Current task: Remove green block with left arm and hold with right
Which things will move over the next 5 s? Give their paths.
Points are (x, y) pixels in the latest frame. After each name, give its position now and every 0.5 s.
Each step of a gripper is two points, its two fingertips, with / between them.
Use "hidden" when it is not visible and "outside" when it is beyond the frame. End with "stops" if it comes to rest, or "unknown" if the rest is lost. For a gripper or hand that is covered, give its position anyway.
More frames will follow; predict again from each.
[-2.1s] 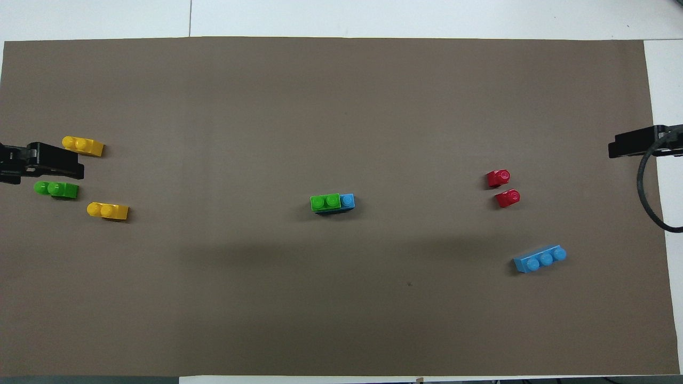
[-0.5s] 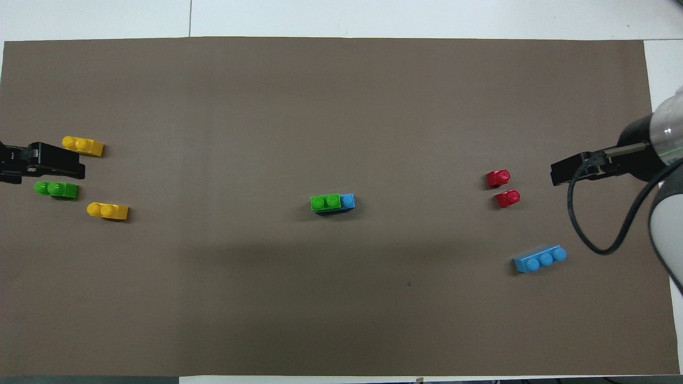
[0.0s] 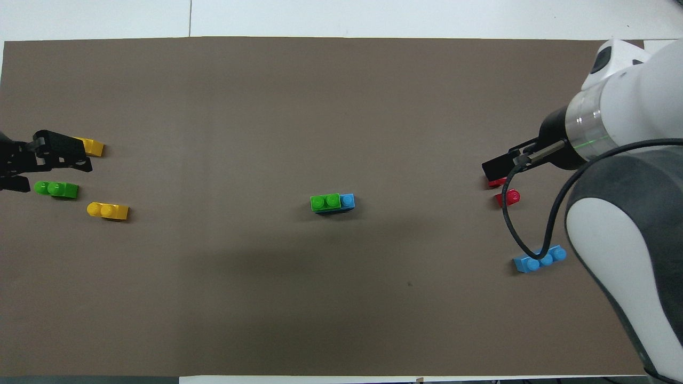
robot's left gripper: (84, 164)/(25, 183) (145, 175)/(92, 207) (175, 173)/(140, 221) (214, 184)/(200, 239) (257, 198)/(255, 251) (284, 201)/(289, 248) (303, 191)/(312, 235) (310, 189)/(319, 230) (312, 188)/(322, 228) stops
robot's right gripper: (535, 148)/(487, 169) (474, 135)/(443, 171) (417, 149)/(399, 192) (365, 172)/(362, 214) (368, 171)/(372, 211) (346, 177)/(352, 215) (344, 186)/(350, 224) (345, 190)/(351, 227) (345, 190)/(350, 226) (346, 191)/(350, 223) (344, 200)/(346, 214)

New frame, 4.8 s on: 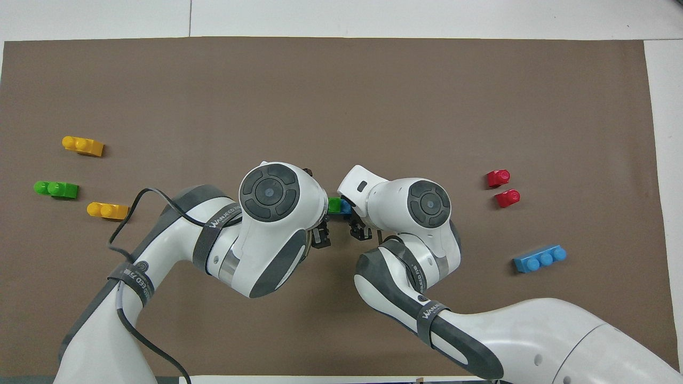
green block: (326, 206) hidden hidden hidden (324, 210) (323, 209) (310, 210) (268, 200) (216, 192) (171, 195) (152, 197)
blue block: (334, 208) (334, 209) hidden (334, 209) (332, 210) (332, 210) (331, 210) (331, 210) (332, 203) (347, 191) (390, 180)
robot's left gripper: (312, 189)/(323, 228) (320, 197)/(330, 235) (330, 205)/(339, 245) (326, 203)/(338, 241) (315, 198)/(326, 232) (319, 204)/(323, 218) (312, 205)/(317, 220) (268, 193)/(270, 209) (209, 180)/(208, 195) (167, 186)/(163, 201) (143, 187)/(139, 201)
robot's right gripper: (345, 197)/(348, 217) (344, 200)/(346, 213) (344, 199)/(346, 213) (344, 199)/(346, 213) (343, 200)/(345, 213) (342, 200)/(344, 213) (342, 200)/(344, 213) (342, 200)/(344, 213) (345, 196)/(346, 209) (356, 181)/(358, 195) (394, 178)/(394, 193)

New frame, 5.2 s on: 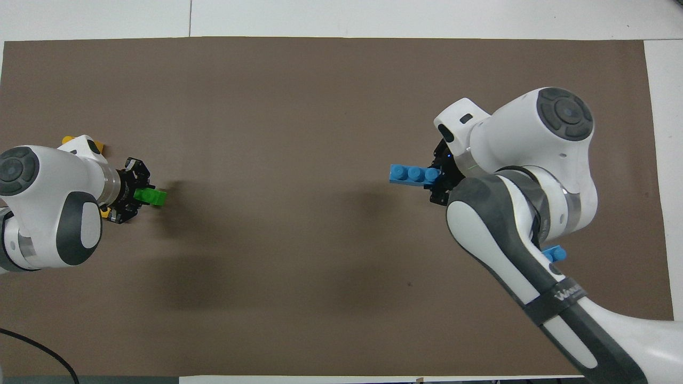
blue block: (414, 175) (464, 166) (513, 155) (542, 155) (552, 161) (547, 172) (542, 180) (539, 184) (536, 189) stops
robot's left gripper: (148, 186)/(143, 200) (151, 181)/(146, 194) (149, 176)/(143, 189) (150, 174)/(143, 186) (153, 172)/(142, 190) (154, 166)/(134, 197) (144, 166)/(123, 199) (138, 167)/(115, 200) (126, 162)/(101, 198) (113, 157)/(87, 195) (105, 154)/(78, 195)
robot's right gripper: (429, 172)/(427, 187) (477, 166)/(474, 180) (528, 160)/(522, 172) (559, 163)/(550, 173) (564, 175)/(553, 182) (558, 190)/(546, 196) (554, 194)/(542, 200) (548, 198)/(536, 203) (547, 201)/(532, 208) (564, 190)/(532, 205) (579, 184)/(545, 199)

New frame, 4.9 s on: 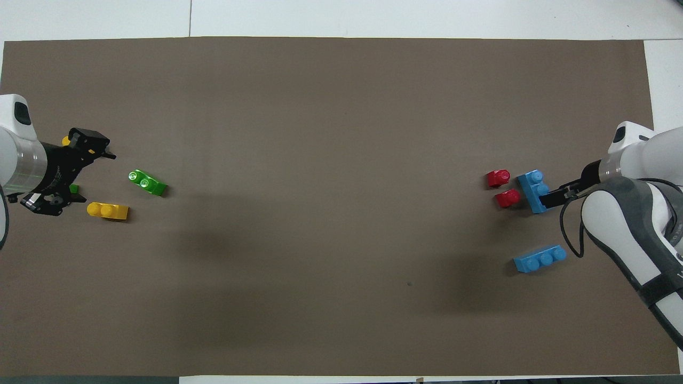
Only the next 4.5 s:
robot's left gripper: (107, 155)/(80, 195) (100, 152)/(72, 193) (93, 137)/(64, 181) (86, 131)/(48, 173) (68, 140)/(15, 172) (61, 148)/(2, 174) (41, 173)/outside (54, 188)/outside (59, 188)/outside (66, 186)/(3, 194)
robot's right gripper: (577, 184)/(543, 200) (598, 182)/(560, 199) (607, 181)/(566, 203) (630, 175)/(580, 195) (610, 176)/(554, 187) (627, 180)/(569, 184) (629, 170)/(569, 175) (640, 163)/(581, 166) (647, 161)/(588, 162) (647, 161)/(588, 162)

